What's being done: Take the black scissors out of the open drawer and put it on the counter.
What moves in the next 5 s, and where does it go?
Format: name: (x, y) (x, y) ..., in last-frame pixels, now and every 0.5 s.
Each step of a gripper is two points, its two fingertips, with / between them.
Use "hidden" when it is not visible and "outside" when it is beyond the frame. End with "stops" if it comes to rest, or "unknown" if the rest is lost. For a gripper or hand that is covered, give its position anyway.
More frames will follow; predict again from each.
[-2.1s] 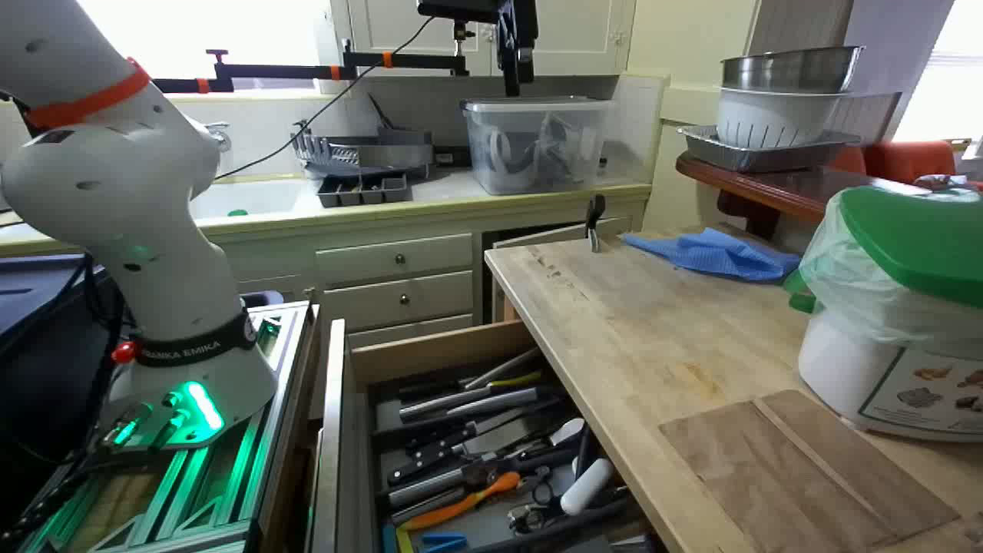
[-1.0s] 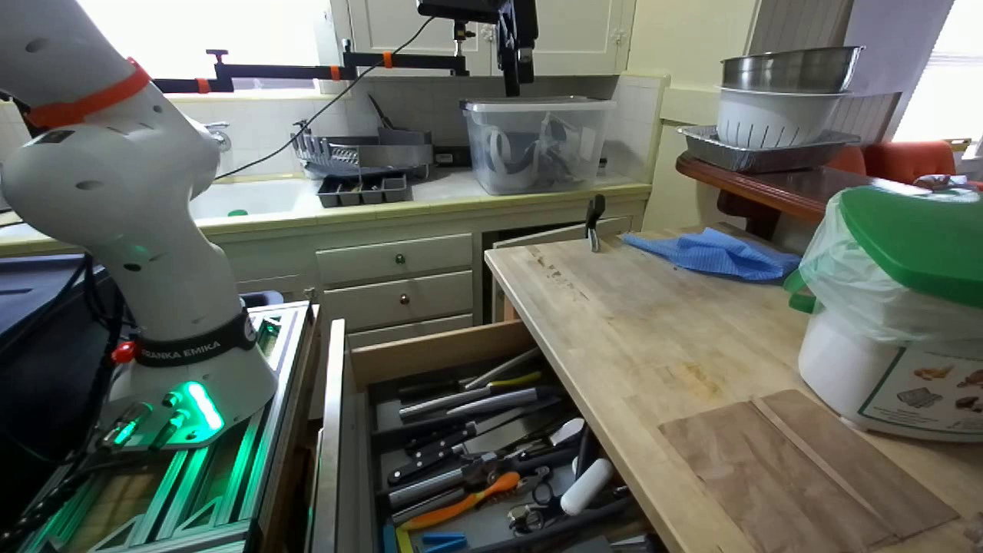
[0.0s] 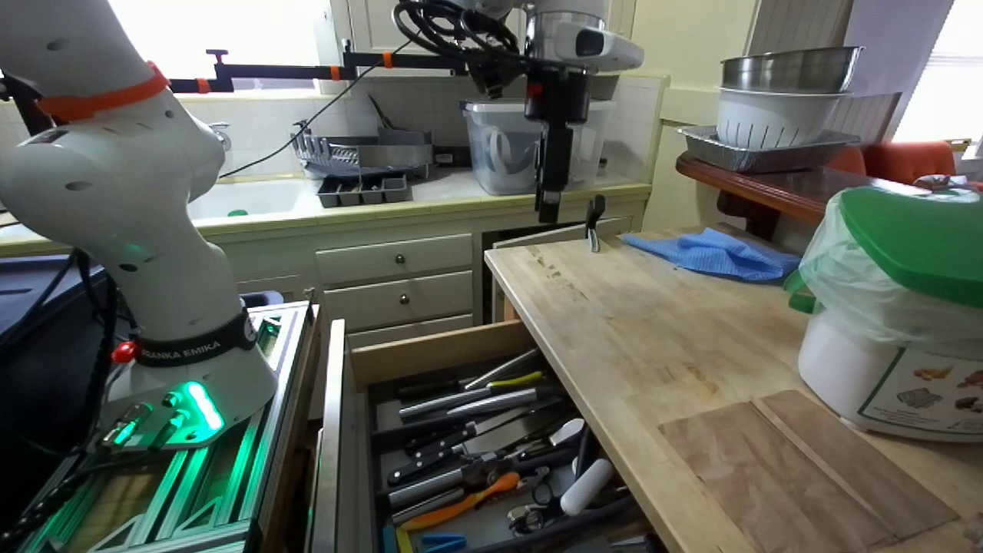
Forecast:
gripper: (550, 223)/(543, 213) (522, 294)/(525, 272) (518, 306)/(523, 284) (522, 374)/(516, 352) (523, 398)/(512, 375) (542, 408)/(531, 386) (538, 433)/(533, 403) (534, 451)/(530, 415) (533, 452)/(530, 415) (542, 460)/(536, 423) (550, 468)/(541, 428)

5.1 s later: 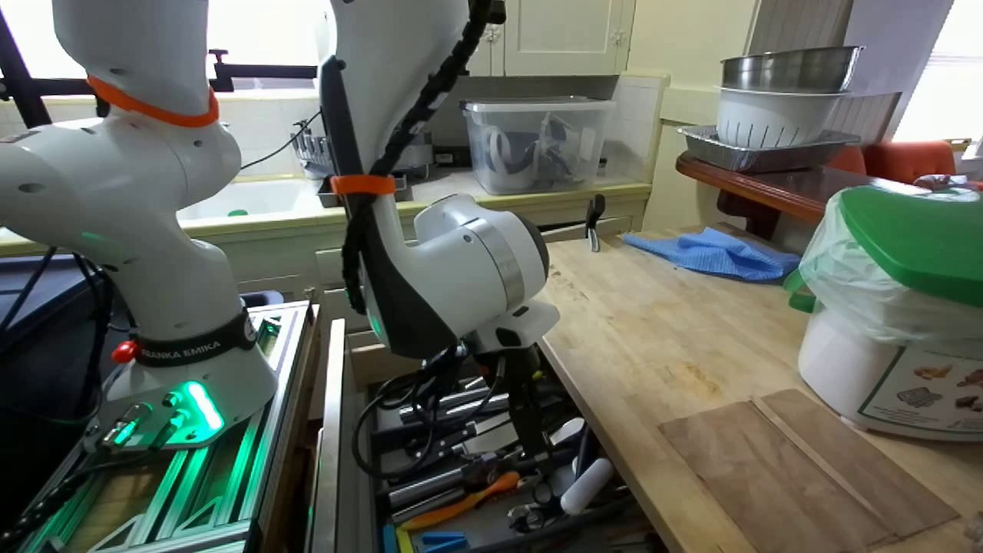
black scissors: (558, 498) (558, 498) (558, 498) (558, 498) (558, 498) (558, 498) (558, 500) (557, 494) (545, 482) (521, 467) (501, 438)
gripper: (550, 469)/(541, 429) (531, 497)/(527, 452) (526, 522)/(526, 472) (547, 528)/(545, 482) (559, 518)/(554, 472) (546, 521)/(543, 478) (545, 516)/(543, 492) (552, 500)/(551, 494) (535, 482)/(534, 478) (504, 466)/(504, 462) (482, 420)/(482, 416)

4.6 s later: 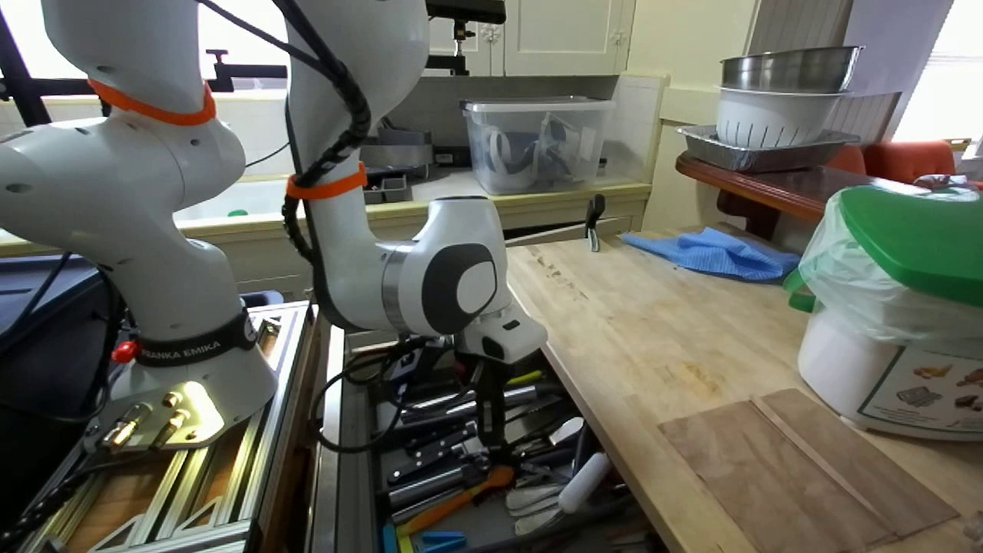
black scissors: (516, 464) (497, 432) (462, 416) (436, 373) (515, 338) (662, 305) (703, 293) (687, 322) (675, 340) (668, 354) (664, 361)
gripper: (499, 458)/(499, 455) (478, 412)/(478, 409) (445, 399)/(446, 397) (419, 352)/(420, 353) (493, 320)/(493, 324) (653, 288)/(650, 294) (691, 287)/(688, 291) (676, 320)/(673, 324) (668, 334)/(665, 337) (660, 344)/(651, 350) (666, 317)/(640, 331)

